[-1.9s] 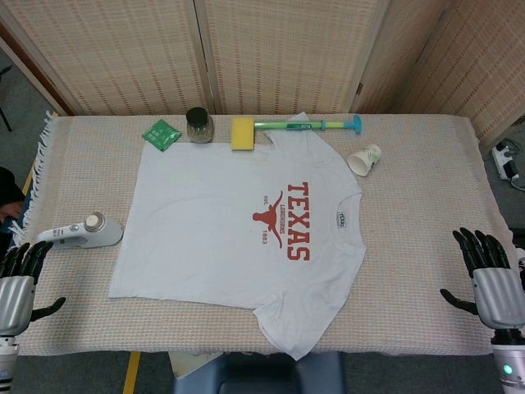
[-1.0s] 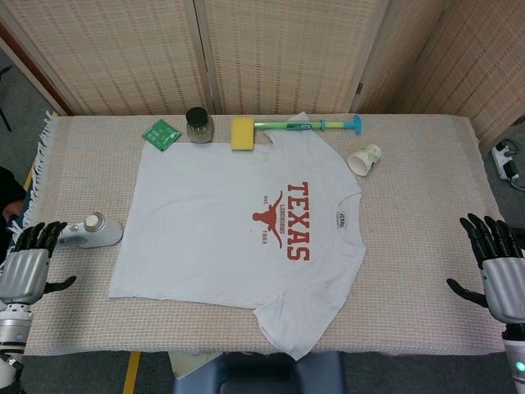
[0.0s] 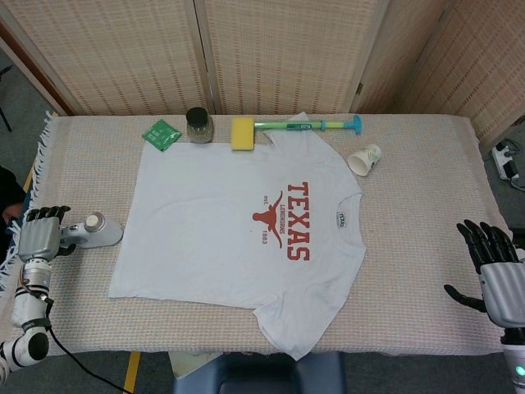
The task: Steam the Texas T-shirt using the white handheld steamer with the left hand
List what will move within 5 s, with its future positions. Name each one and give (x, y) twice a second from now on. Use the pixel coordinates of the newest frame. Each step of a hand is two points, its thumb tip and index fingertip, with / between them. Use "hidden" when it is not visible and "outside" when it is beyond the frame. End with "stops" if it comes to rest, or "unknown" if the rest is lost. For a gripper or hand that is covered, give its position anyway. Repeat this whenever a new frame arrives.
white handheld steamer: (84, 233) (84, 233) (85, 233) (94, 231) (110, 220) (152, 224) (184, 233) (159, 228) (119, 217) (148, 236) (144, 249)
left robot hand: (75, 245)/(70, 209) (70, 240)/(64, 210) (73, 238)/(69, 223) (88, 238)/(83, 223) (101, 228)/(96, 212) (141, 228)/(139, 212) (175, 234)/(177, 219) (151, 231)/(150, 216) (112, 224)/(107, 208) (138, 240)/(136, 224) (134, 252)/(134, 236)
right robot hand: (445, 286)/(457, 224) (446, 287)/(459, 225) (445, 289)/(457, 228) (436, 296)/(444, 235) (389, 303)/(379, 256) (344, 308)/(324, 278) (331, 309)/(310, 286) (331, 308)/(310, 286) stops

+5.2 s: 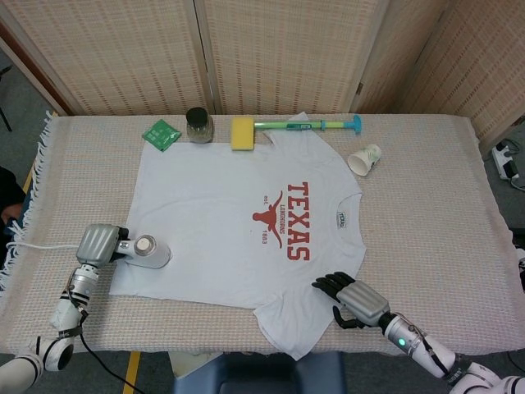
white handheld steamer: (135, 251) (113, 239) (163, 228) (176, 223) (126, 212) (109, 208) (84, 213) (87, 217) stops
left robot hand: (126, 254)/(126, 239) (105, 242)/(103, 226) (153, 230)/(152, 214) (168, 225)/(167, 210) (119, 219)/(112, 203) (103, 216)/(95, 199) (79, 221)/(68, 205) (82, 223)/(73, 208) (80, 223)/(65, 192) (66, 240)/(45, 193) (49, 279)/(35, 237)
right robot hand: (335, 306)/(312, 284) (336, 306)/(313, 284) (338, 306)/(315, 284) (339, 305)/(316, 283) (339, 305)/(316, 283) (338, 307)/(314, 284) (337, 308)/(314, 285) (338, 307)/(315, 284) (346, 300)/(324, 275) (369, 294)/(355, 259) (409, 295)/(413, 240)

